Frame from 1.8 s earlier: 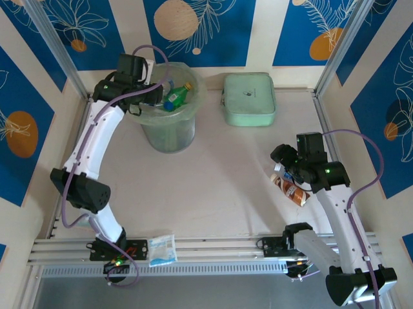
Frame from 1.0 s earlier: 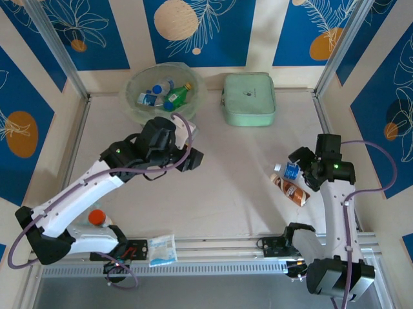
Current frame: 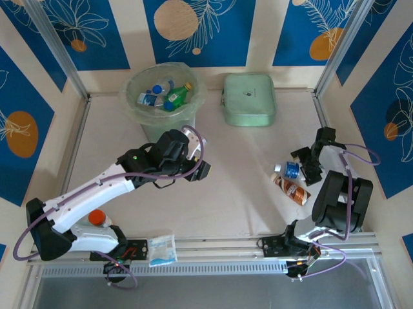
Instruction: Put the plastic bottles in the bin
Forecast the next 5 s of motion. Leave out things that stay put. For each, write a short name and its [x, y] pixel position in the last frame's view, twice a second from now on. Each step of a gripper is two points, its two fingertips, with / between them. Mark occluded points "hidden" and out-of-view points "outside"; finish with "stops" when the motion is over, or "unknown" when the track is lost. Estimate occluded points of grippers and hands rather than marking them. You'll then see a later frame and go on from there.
clear bottle with blue label and white cap: [295, 171] [294, 168] [284, 156] [253, 140] [236, 139] [233, 140] [233, 140] [230, 140] [226, 136] [192, 102] [153, 73]
robot's left gripper: [196, 160]/[208, 167] [195, 161]/[208, 168] [195, 160]/[208, 168] [208, 159]/[220, 166] [216, 162]/[226, 167] [220, 163]/[225, 166] [220, 163]/[224, 165] [219, 162]/[224, 165] [214, 159]/[219, 162] [168, 117]/[174, 117] [148, 99]/[155, 99]
robot's right gripper: [296, 162]/[306, 180] [291, 163]/[300, 177] [282, 151]/[290, 162] [246, 131]/[256, 140] [228, 130]/[240, 138] [225, 131]/[237, 139] [225, 131]/[237, 139] [222, 131]/[233, 140] [221, 125]/[239, 138] [262, 124]/[279, 142] [267, 137]/[284, 154]

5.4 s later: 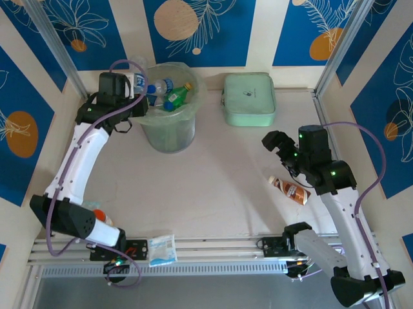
clear bottle with blue label and white cap: [139, 80] [141, 91] [141, 96] [141, 98] [141, 98] stops
brown coffee bottle: [290, 190] [290, 190] [290, 190] [290, 190] [290, 190] [290, 190] [290, 190] [290, 190] [290, 190] [288, 187] [283, 180]
robot's left gripper: [137, 103]/[144, 103] [134, 102]/[149, 101] [133, 85]/[143, 84] [138, 83]/[142, 82] [137, 76]/[143, 75] [133, 77]/[136, 76] [140, 84]/[143, 84] [130, 69]/[142, 66] [166, 118]/[178, 121] [173, 148]/[185, 152] [174, 148]/[186, 152]
robot's right gripper: [268, 140]/[286, 158] [272, 142]/[289, 159] [276, 144]/[293, 162] [280, 149]/[296, 166] [279, 149]/[295, 166] [280, 149]/[296, 166] [281, 160]/[297, 178] [280, 168]/[298, 187] [285, 179]/[299, 199] [287, 178]/[297, 196] [282, 174]/[291, 186]

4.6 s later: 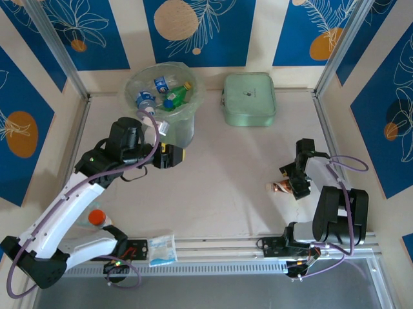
brown coffee bottle: [287, 186] [282, 178] [263, 160] [234, 138] [206, 116] [177, 94] [177, 94] [177, 95] [178, 94] stops
robot's left gripper: [173, 149]/[184, 152] [175, 146]/[186, 150] [178, 147]/[190, 151] [161, 138]/[175, 140] [155, 150]/[170, 150] [151, 153]/[166, 153] [149, 150]/[164, 151] [150, 146]/[165, 148] [151, 147]/[168, 148] [124, 126]/[153, 127] [100, 155]/[125, 150]
robot's right gripper: [286, 178]/[296, 195] [279, 173]/[288, 183] [260, 153]/[271, 161] [211, 100]/[224, 103] [175, 74]/[188, 76] [171, 80]/[188, 84] [171, 79]/[189, 82] [179, 75]/[188, 77] [173, 79]/[183, 80] [228, 91]/[251, 94] [285, 164]/[308, 172]

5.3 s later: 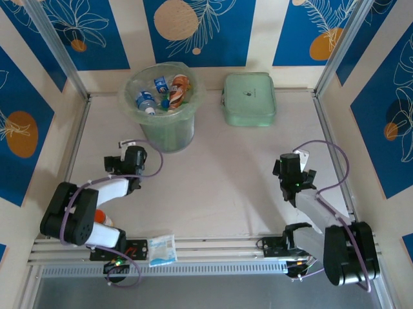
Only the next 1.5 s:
robot's left gripper: [110, 158]/[132, 156] [117, 150]/[139, 149] [119, 147]/[141, 147] [121, 147]/[143, 147]
robot's right gripper: [285, 165]/[308, 172] [266, 147]/[287, 148] [263, 145]/[284, 146] [262, 145]/[283, 146]

